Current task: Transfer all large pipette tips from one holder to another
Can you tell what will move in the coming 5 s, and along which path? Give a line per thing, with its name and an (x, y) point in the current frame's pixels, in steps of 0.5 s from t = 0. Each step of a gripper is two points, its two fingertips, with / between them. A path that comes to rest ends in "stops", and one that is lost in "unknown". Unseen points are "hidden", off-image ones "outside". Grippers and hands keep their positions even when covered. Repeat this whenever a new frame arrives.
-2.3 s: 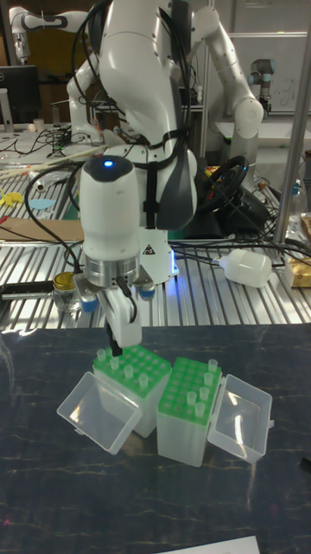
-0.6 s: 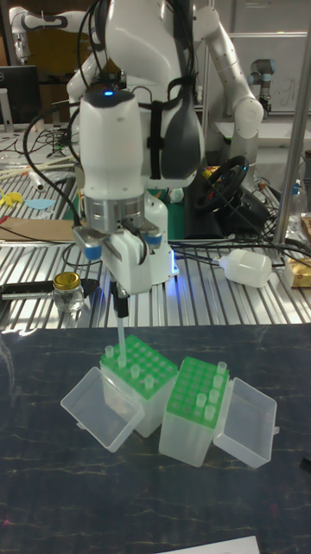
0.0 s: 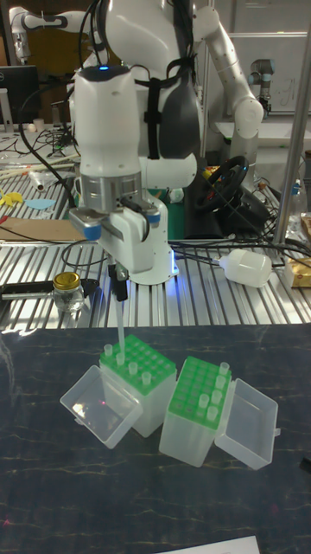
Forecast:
large translucent pipette tip: (121, 327) (121, 323) (124, 316) (127, 306) (133, 307) (141, 309) (151, 310) (155, 310) (154, 309) (153, 309) (160, 309)
white gripper with black fingers: (117, 294)/(122, 299) (117, 290)/(122, 296) (119, 283)/(124, 288) (122, 273)/(126, 278) (127, 274)/(131, 279) (135, 274)/(139, 279) (145, 276)/(149, 280) (148, 276)/(153, 281) (148, 276)/(153, 280) (148, 276)/(153, 280) (156, 276)/(161, 281)

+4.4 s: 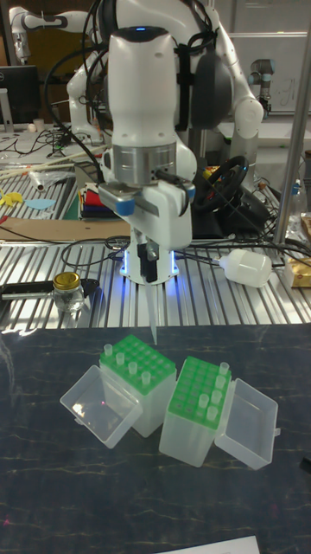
large translucent pipette tip: (152, 309) (159, 309) (166, 311) (173, 315) (182, 321) (191, 327) (197, 331) (202, 335) (202, 336) (201, 337) (199, 338)
white gripper with black fingers: (146, 276)/(152, 280) (154, 276)/(160, 281) (162, 278)/(167, 283) (169, 281)/(174, 287) (179, 287)/(183, 293) (188, 293)/(192, 298) (194, 297)/(199, 302) (200, 301)/(205, 306) (200, 302)/(204, 307) (199, 303)/(204, 308) (198, 304)/(203, 309)

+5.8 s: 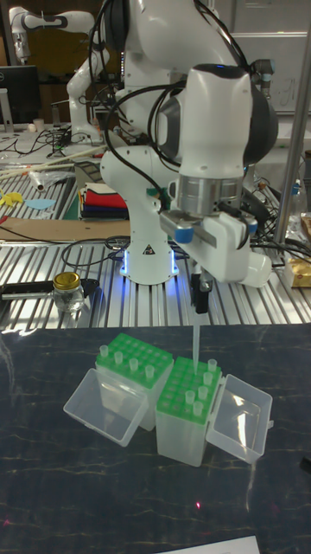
large translucent pipette tip: (196, 339) (195, 338) (193, 337) (191, 336) (190, 336) (189, 341) (188, 347) (187, 354) (187, 361) (187, 367) (187, 374)
white gripper with black fingers: (196, 307)/(202, 312) (194, 305)/(199, 310) (191, 303)/(196, 308) (189, 302)/(195, 307) (188, 302)/(194, 308) (186, 308)/(191, 314) (183, 316)/(189, 321) (182, 319)/(188, 326) (181, 318)/(190, 330) (180, 317)/(191, 333) (178, 317)/(192, 337)

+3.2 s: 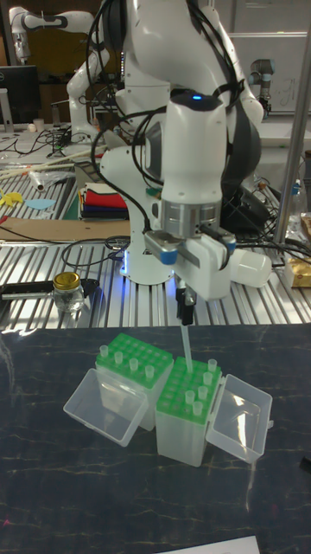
large translucent pipette tip: (187, 350) (187, 356) (187, 363) (187, 370) (187, 377) (187, 384) (187, 388) stops
white gripper with black fingers: (182, 319)/(188, 324) (181, 318)/(189, 327) (180, 318)/(190, 331) (179, 317)/(191, 335) (178, 316)/(193, 339) (177, 316)/(194, 342) (174, 316)/(194, 345) (164, 320)/(189, 348) (154, 325)/(185, 351) (148, 327)/(181, 352) (151, 328)/(180, 349)

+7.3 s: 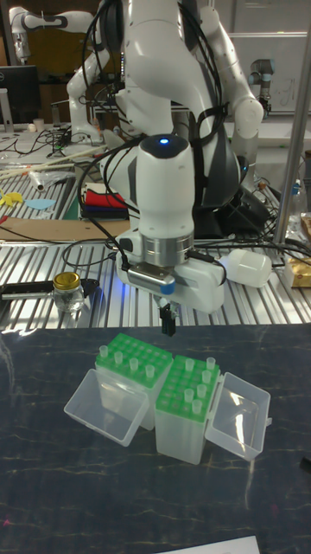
white gripper with black fingers: (166, 333)/(171, 335) (168, 339)/(173, 341) (169, 345)/(173, 346) (166, 351)/(171, 353) (164, 355)/(169, 357) (163, 357)/(168, 358) (162, 357)/(167, 359) (161, 357)/(167, 359) (159, 355)/(164, 357) (160, 350)/(165, 352) (165, 342)/(170, 345)

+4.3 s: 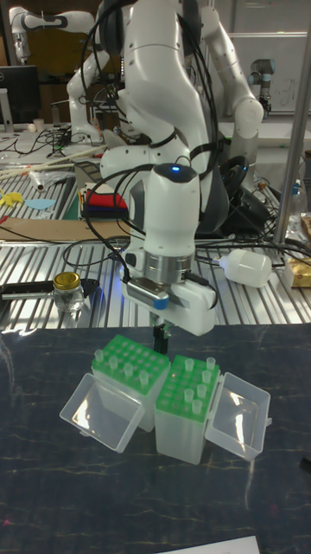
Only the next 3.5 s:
white gripper with black fingers: (157, 352)/(163, 355) (163, 345)/(168, 348) (168, 338)/(173, 341) (171, 333)/(177, 336) (168, 336)/(174, 339) (165, 340)/(170, 343) (154, 350)/(159, 353) (148, 355)/(152, 359)

